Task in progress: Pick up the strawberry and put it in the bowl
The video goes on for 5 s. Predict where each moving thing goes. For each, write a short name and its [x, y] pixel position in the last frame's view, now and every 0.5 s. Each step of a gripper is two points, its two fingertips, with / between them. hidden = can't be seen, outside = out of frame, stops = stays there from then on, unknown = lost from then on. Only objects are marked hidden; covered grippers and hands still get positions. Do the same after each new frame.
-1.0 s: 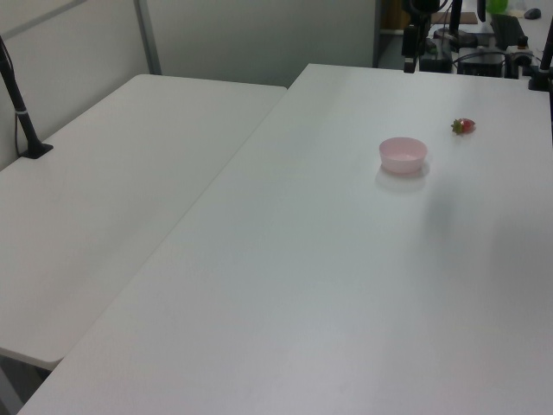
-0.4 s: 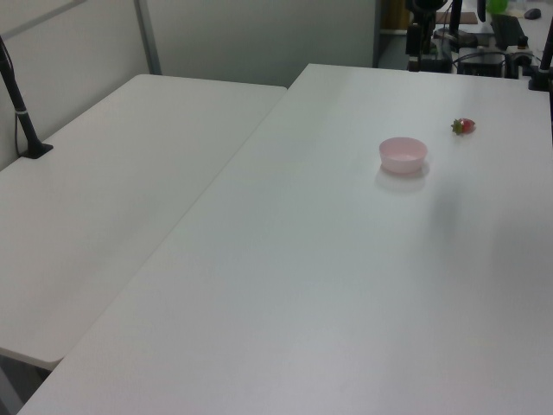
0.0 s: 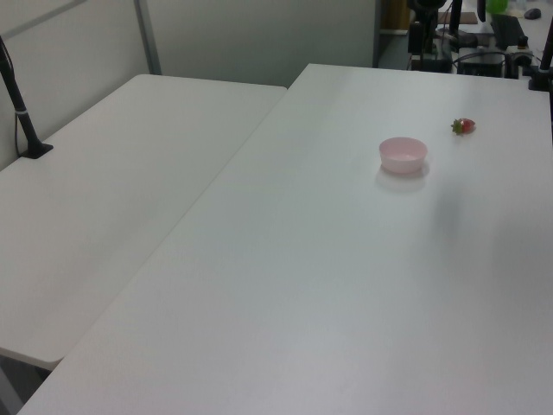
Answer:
red strawberry: [464, 126] [464, 126] [464, 126] [464, 126] [464, 126] [464, 126] [465, 121] [466, 106] [445, 86] [413, 107] [409, 140]
gripper: [427, 54]/[418, 70] [431, 50]/[426, 66] [433, 77]/[447, 92] [440, 101]/[460, 115] [448, 117]/[466, 128] [453, 125]/[466, 133] [455, 126]/[465, 132] [457, 119]/[466, 125] [445, 73]/[455, 78] [392, 116]/[400, 122] [399, 137]/[409, 145]

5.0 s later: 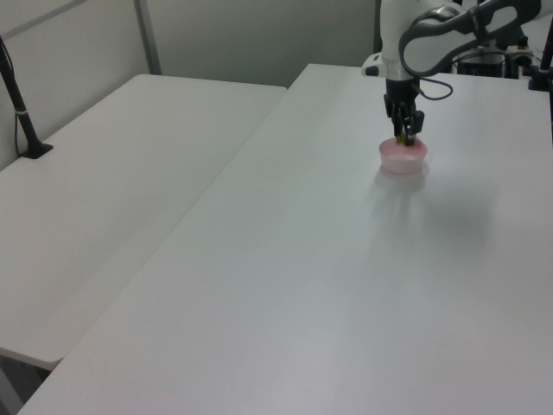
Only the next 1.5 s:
red strawberry: [409, 140] [404, 157] stops
gripper: [399, 136]/[409, 144] [399, 118]/[406, 137] [424, 55]/[413, 72] [425, 49]/[413, 66]

